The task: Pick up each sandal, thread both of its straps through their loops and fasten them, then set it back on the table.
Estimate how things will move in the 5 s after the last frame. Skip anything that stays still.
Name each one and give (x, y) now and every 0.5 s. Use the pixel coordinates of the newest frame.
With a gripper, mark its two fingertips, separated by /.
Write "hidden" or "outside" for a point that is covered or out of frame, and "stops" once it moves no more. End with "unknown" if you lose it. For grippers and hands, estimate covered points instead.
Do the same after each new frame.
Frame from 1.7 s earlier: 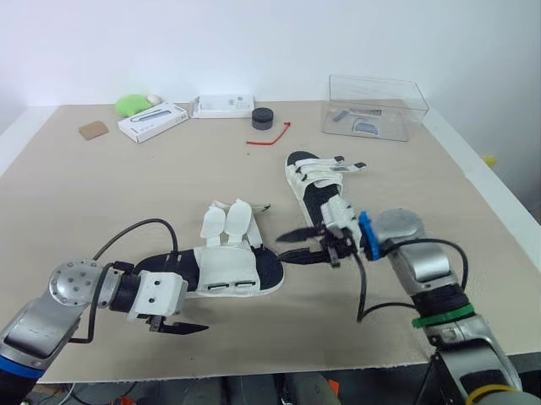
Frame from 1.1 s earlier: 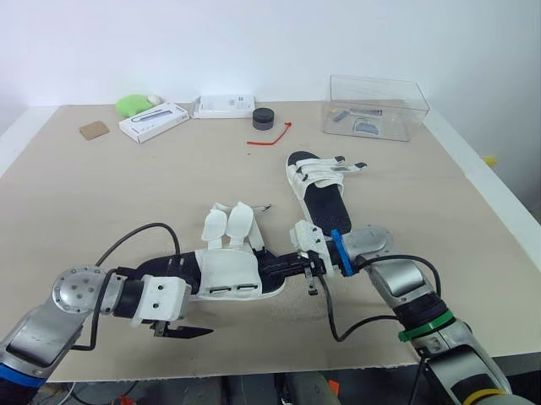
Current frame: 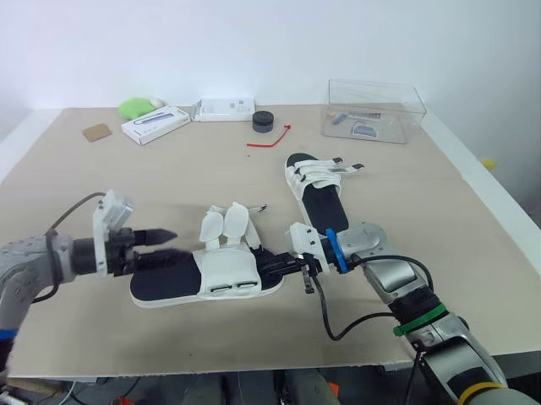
left gripper: (178, 235)/(191, 254) (206, 228)/(207, 238) (222, 218)/(217, 222) (224, 185)/(219, 190) (226, 177)/(221, 183) (228, 176)/(223, 182) (235, 205)/(228, 205) (243, 233)/(232, 227) (225, 247)/(229, 230) (210, 251)/(213, 230) (198, 267)/(198, 233)

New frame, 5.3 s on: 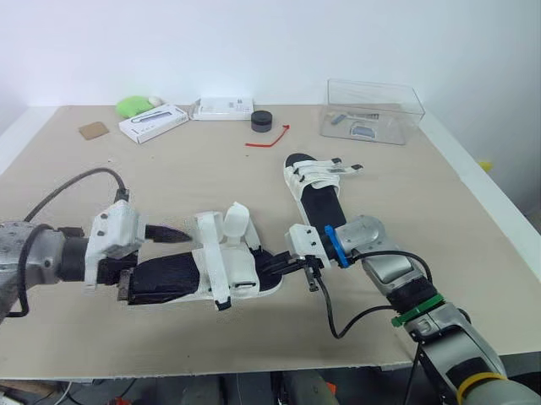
left gripper: (194, 289)/(193, 238) (216, 289)/(205, 266) (222, 279)/(212, 265) (228, 269)/(220, 265) (228, 258)/(222, 260) (220, 246)/(214, 249) (218, 246)/(213, 250) (222, 251)/(216, 254) (229, 271)/(222, 273) (223, 288)/(217, 271) (203, 334)/(202, 303)

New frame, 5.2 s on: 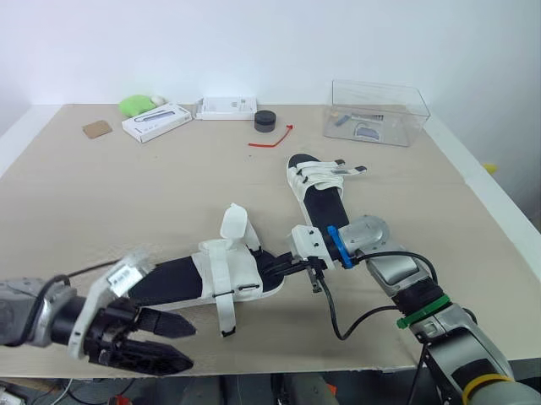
white and black sandal: (210, 273) (212, 269) (215, 261) stops
left gripper: (194, 364)/(196, 331) (220, 338)/(211, 311) (232, 318)/(221, 293) (222, 330)/(216, 329) (212, 356)/(211, 331) (204, 352)/(217, 299) (221, 349)/(249, 310) (232, 329)/(239, 323) (229, 282)/(230, 280) (226, 235)/(221, 237) (225, 240)/(215, 230)

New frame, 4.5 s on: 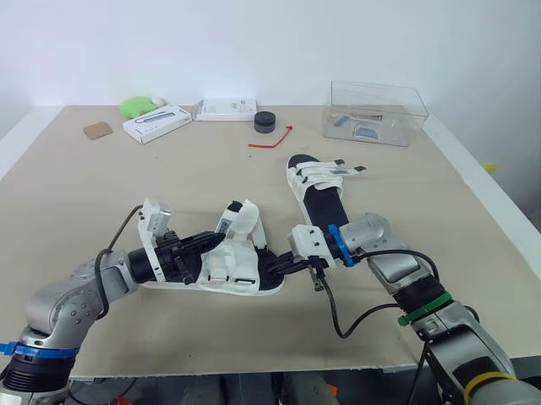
left gripper: (226, 235)/(221, 237) (225, 240)/(215, 230) (230, 236)/(220, 226) (232, 231)/(224, 227) (232, 227)/(225, 227) (246, 223)/(240, 227) (256, 222)/(249, 227) (262, 257)/(256, 248) (260, 277)/(256, 262) (270, 273)/(264, 263) (279, 263)/(272, 259)

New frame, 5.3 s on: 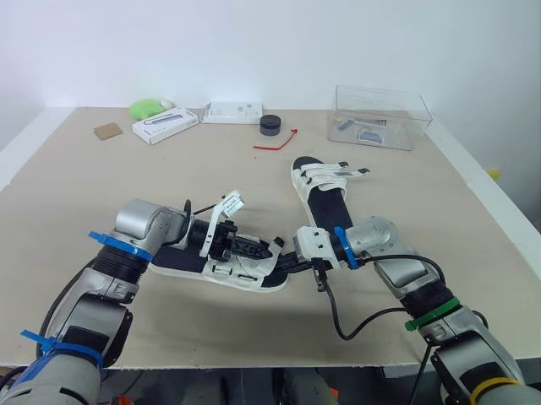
left gripper: (273, 255)/(267, 253) (274, 249)/(267, 250) (262, 250)/(256, 250) (252, 258)/(249, 247) (248, 275)/(254, 241) (244, 297)/(252, 248) (237, 345)/(228, 307) (249, 336)/(238, 314) (247, 298)/(240, 298) (240, 242)/(234, 245) (255, 257)/(250, 258)

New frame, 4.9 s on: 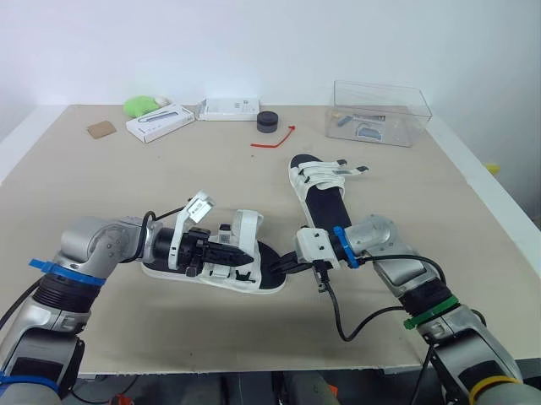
left gripper: (254, 260)/(249, 261) (260, 244)/(254, 246) (257, 266)/(251, 266) (258, 266)/(252, 266) (257, 273)/(251, 272) (259, 269)/(254, 254) (268, 243)/(257, 228) (269, 244)/(257, 229) (267, 253)/(256, 236) (265, 262)/(255, 243) (263, 254)/(254, 245)

